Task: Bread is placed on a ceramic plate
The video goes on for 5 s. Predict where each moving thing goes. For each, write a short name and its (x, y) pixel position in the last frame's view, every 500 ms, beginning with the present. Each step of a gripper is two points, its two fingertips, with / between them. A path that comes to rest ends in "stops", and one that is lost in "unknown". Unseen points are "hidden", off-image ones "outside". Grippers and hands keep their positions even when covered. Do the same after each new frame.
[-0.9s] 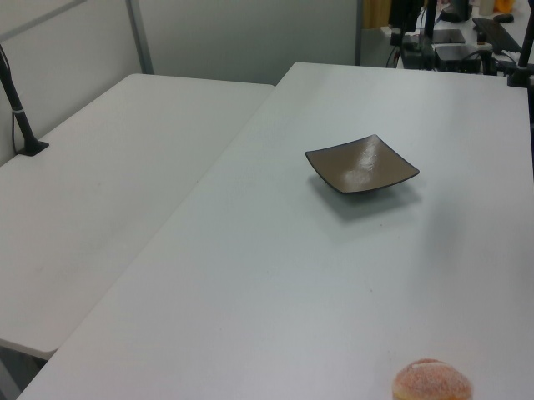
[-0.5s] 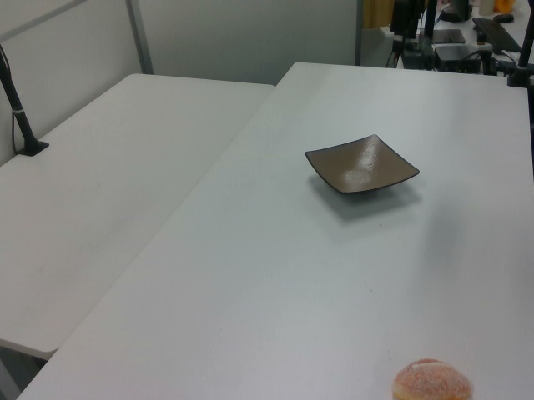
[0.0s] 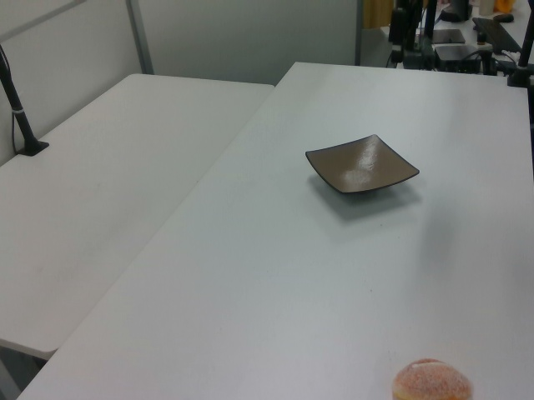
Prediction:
sugared bread roll: (432, 387) (432, 387) (432, 387) (432, 387) (432, 387) (432, 387) (434, 390) (428, 386) (396, 314) (356, 226) (348, 171)
gripper: (399, 54)/(389, 69) (394, 98)/(393, 119) (391, 183)/(402, 212) (404, 249)/(426, 285) (426, 329)/(458, 374) (423, 357)/outside (425, 387)/outside (428, 394)/outside (393, 316)/(400, 333) (349, 226)/(350, 238) (338, 166)/(337, 175)

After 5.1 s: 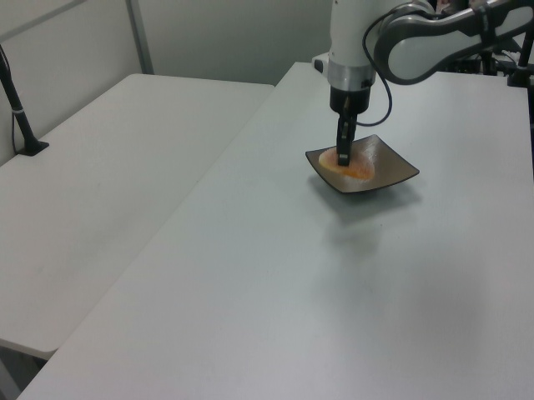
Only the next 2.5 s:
sugared bread roll: (347, 164) (355, 159) (358, 161) stops
gripper: (338, 161)/(337, 170) (345, 153)/(344, 162) (348, 159)/(346, 174) (347, 151)/(342, 174) (364, 119)/(352, 138) (382, 69)/(366, 81)

